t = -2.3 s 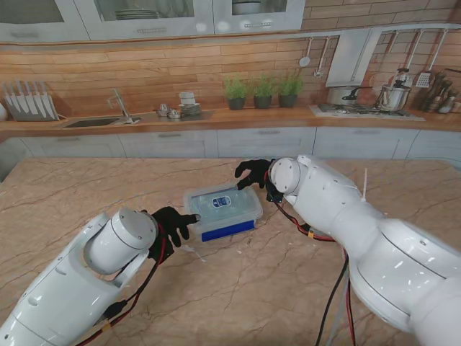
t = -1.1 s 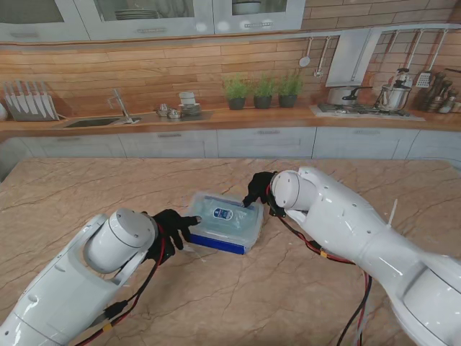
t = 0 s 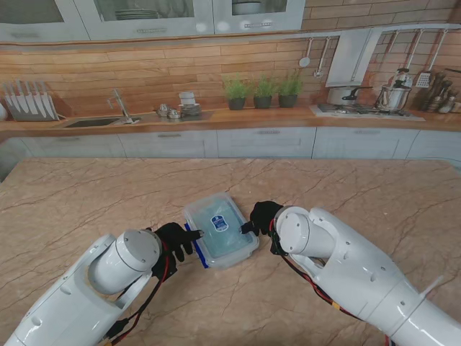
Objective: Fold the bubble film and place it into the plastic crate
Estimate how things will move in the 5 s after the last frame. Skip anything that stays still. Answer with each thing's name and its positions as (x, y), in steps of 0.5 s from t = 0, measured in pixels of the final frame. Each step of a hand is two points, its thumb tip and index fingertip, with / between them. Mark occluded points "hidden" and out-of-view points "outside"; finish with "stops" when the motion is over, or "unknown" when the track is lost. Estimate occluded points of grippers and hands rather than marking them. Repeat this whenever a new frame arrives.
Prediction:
left hand: (202, 234)/(191, 252) (206, 234)/(191, 251) (207, 232)/(193, 247) (208, 232)/(194, 245) (210, 231)/(196, 244) stops
right hand: (241, 230)/(256, 233) (241, 230)/(255, 235) (242, 223)/(254, 231) (238, 215)/(252, 223) (232, 211)/(251, 218) (231, 209)/(250, 218) (233, 210)/(252, 218) (233, 210)/(251, 214) (231, 210)/(252, 209) (232, 213)/(251, 207) (233, 215)/(249, 204)

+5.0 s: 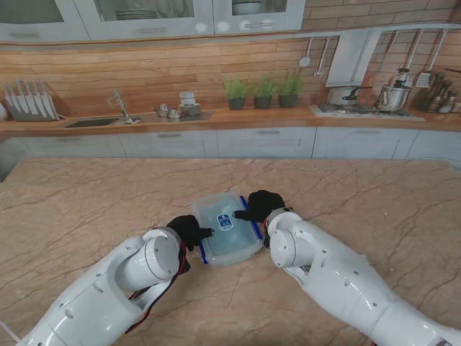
clear plastic container with blue latches: (227, 228) (228, 228) (229, 226) (230, 226) (231, 224) (233, 222) (234, 222) (232, 222) stops
left hand: (213, 232)/(198, 244) (213, 228)/(199, 241) (210, 221)/(198, 234) (202, 217)/(192, 229) (207, 215)/(197, 228) (211, 212)/(201, 226) (213, 211)/(203, 226) (211, 214)/(200, 226) (209, 215)/(197, 225) (207, 216)/(196, 223) (210, 218)/(199, 224)
right hand: (233, 215)/(249, 204) (235, 214)/(249, 204) (239, 212)/(254, 206) (242, 211)/(257, 207) (243, 211)/(258, 207) (245, 211)/(260, 206) (245, 211)/(260, 206) (244, 211)/(259, 207) stops

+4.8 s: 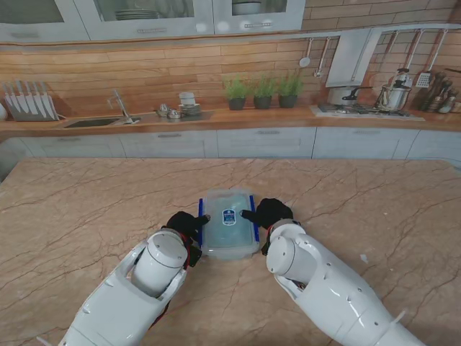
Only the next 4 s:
left hand: (209, 218)/(198, 225) (214, 219)/(200, 221) (216, 221)/(201, 220) (215, 220)/(197, 218) (203, 215)/(186, 207) (193, 216)/(181, 196) (188, 231)/(183, 196) (185, 246)/(182, 202) (186, 248)/(182, 204)
right hand: (241, 213)/(256, 208) (241, 214)/(257, 208) (242, 214)/(257, 209) (246, 213)/(261, 209) (256, 209)/(270, 205) (261, 213)/(270, 199) (262, 231)/(263, 201) (263, 248)/(258, 205) (263, 250)/(257, 205)

